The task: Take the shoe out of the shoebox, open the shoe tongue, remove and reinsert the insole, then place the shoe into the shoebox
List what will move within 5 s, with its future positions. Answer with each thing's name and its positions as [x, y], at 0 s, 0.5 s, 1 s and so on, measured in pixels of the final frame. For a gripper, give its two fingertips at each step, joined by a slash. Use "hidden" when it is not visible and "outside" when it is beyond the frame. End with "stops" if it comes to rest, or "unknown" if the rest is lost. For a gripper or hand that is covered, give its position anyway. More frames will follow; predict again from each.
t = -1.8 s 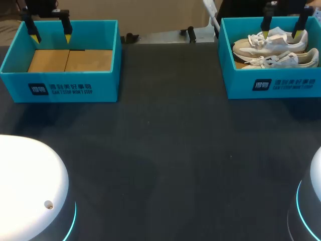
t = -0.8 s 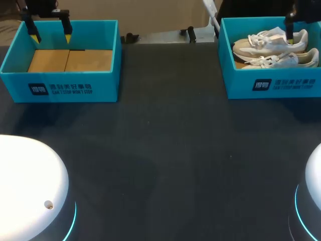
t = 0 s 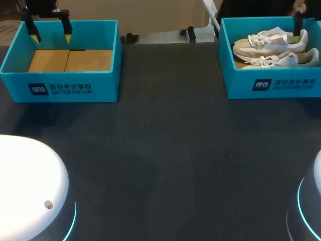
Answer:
white sneaker: [279, 66] [279, 66] [279, 66] [279, 66] [279, 66] [283, 57] [286, 48] [290, 37] [293, 30] [290, 30] [276, 37]
robot's right gripper: [299, 42]/outside [303, 48]/outside [305, 55]/outside [305, 62]/outside [308, 69]/[317, 69] [314, 66]/[317, 66] outside outside outside outside [317, 39]/outside

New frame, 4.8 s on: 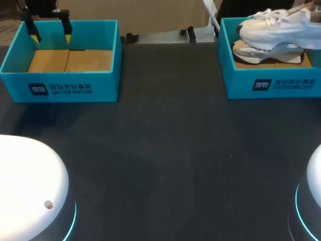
white sneaker: [286, 30] [261, 49] [236, 72] [215, 95] [202, 115] [190, 124] [178, 132] [173, 142] [168, 153] [165, 159] [165, 160]
robot's right gripper: outside [306, 50]/[311, 50] [284, 72]/[289, 72] [268, 97]/[273, 97] [258, 114]/[264, 115] [259, 115]/[264, 115] [233, 129]/[238, 130] [221, 142]/[226, 143] [216, 155]/[221, 155] [210, 158]/[216, 159] [197, 153]/[223, 155]

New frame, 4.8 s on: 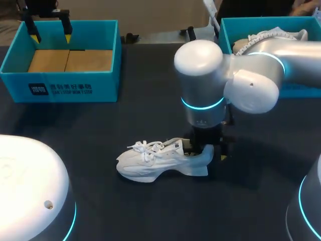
robot's right gripper: [202, 157]/[220, 158] [200, 144]/[229, 145] [188, 143]/[217, 132] [187, 150]/[207, 130] [192, 148]/[206, 125] [209, 151]/[211, 126] [218, 151]/[213, 126] [224, 154]/[220, 128] [236, 162]/[232, 137] [246, 164]/[243, 140] [246, 164]/[243, 140]

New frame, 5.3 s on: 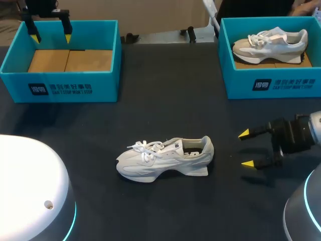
robot's left gripper: [41, 42]/[67, 41] [41, 42]/[67, 41] [41, 42]/[67, 41] [41, 42]/[67, 41] [41, 42]/[67, 41] [41, 42]/[67, 41] [41, 42]/[67, 41] [44, 41]/[71, 39] [61, 51]/[88, 46] [87, 70]/[116, 66] [96, 87]/[126, 82]
robot's right gripper: [243, 165]/[240, 141] [228, 166]/[229, 143] [216, 165]/[216, 142] [207, 165]/[207, 142] [200, 170]/[200, 147] [194, 171]/[194, 148] stops

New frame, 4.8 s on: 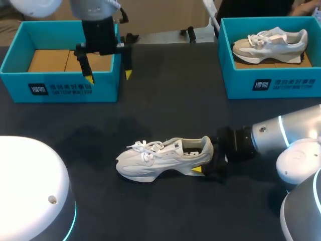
robot's left gripper: [95, 82]/[125, 77] [96, 88]/[126, 83] [108, 105]/[139, 102] [132, 124]/[162, 124] [152, 133]/[181, 132] [164, 141]/[192, 141] [165, 145]/[192, 147] [156, 147]/[182, 152] [148, 145]/[175, 151] [151, 148]/[170, 151] [156, 151]/[158, 151]

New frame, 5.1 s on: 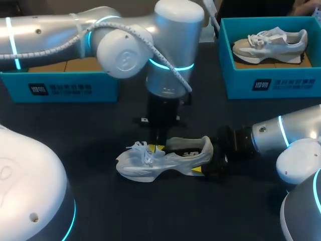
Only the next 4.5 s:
robot's left gripper: [155, 151]/[156, 151] [136, 147]/[138, 147] [128, 155]/[129, 155] [117, 162]/[132, 160] [113, 155]/[141, 152] [121, 140]/[150, 143] [138, 123]/[163, 138] [145, 121]/[167, 137] [161, 125]/[168, 142] [175, 135]/[175, 136]

